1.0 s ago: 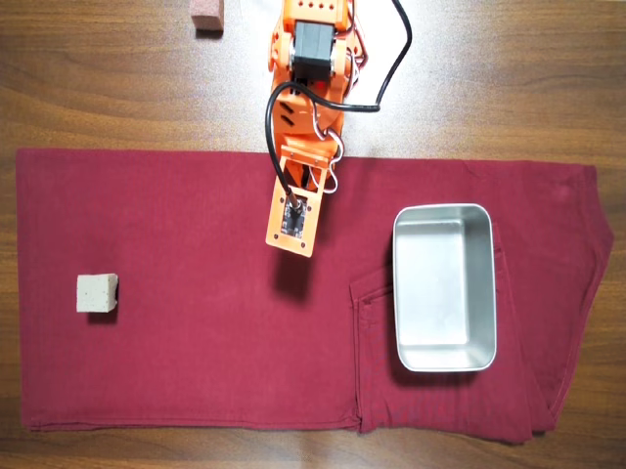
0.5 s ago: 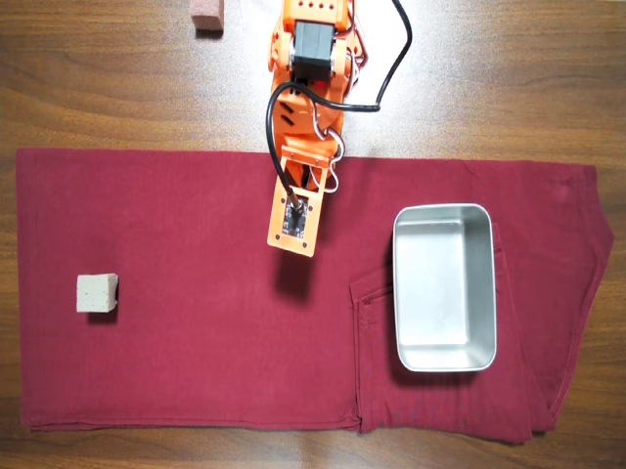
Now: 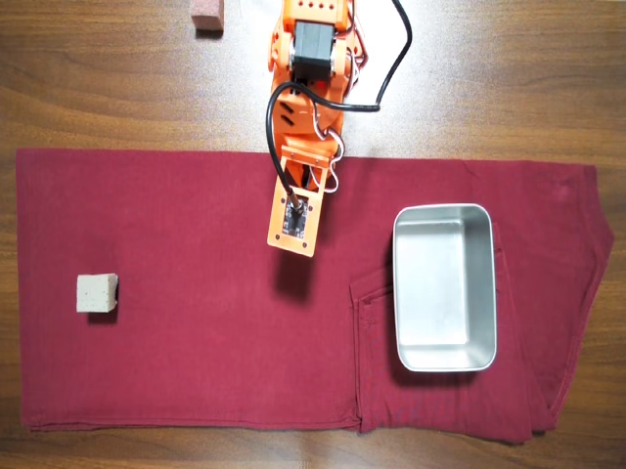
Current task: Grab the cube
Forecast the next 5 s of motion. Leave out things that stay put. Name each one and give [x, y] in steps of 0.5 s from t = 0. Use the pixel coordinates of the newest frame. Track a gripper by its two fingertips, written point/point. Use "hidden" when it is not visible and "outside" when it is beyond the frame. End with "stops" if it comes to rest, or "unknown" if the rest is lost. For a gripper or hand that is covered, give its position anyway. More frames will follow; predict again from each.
beige cube: [97, 293] [97, 293] [97, 293] hidden hidden hidden hidden hidden [413, 280] stops
orange gripper: [304, 201]/[296, 200] [209, 245]/[231, 248] [115, 289]/[166, 296] [91, 294]/[133, 307] [84, 289]/[108, 309] [277, 323]/[265, 333] [419, 317]/[387, 321] [424, 286]/[396, 288] [339, 307]/[320, 305] [319, 246]/[309, 245] [317, 208]/[309, 208]

